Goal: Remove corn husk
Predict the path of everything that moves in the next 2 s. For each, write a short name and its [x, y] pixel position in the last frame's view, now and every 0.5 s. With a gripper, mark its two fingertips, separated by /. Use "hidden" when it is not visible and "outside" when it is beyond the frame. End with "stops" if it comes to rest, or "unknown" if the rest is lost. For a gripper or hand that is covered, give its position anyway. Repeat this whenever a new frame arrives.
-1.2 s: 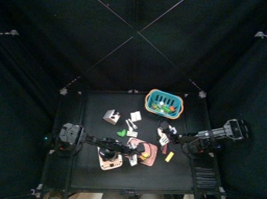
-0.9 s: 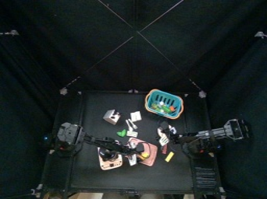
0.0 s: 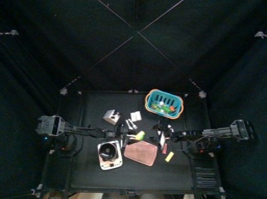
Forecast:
yellow toy corn with green husk: [141, 135] [140, 132] [140, 129] stops
robot's left gripper: [138, 133]/[138, 142] [138, 127]/[138, 136] stops
robot's right gripper: [148, 138]/[150, 129] [144, 133]/[148, 126] [142, 132]/[145, 125] stops

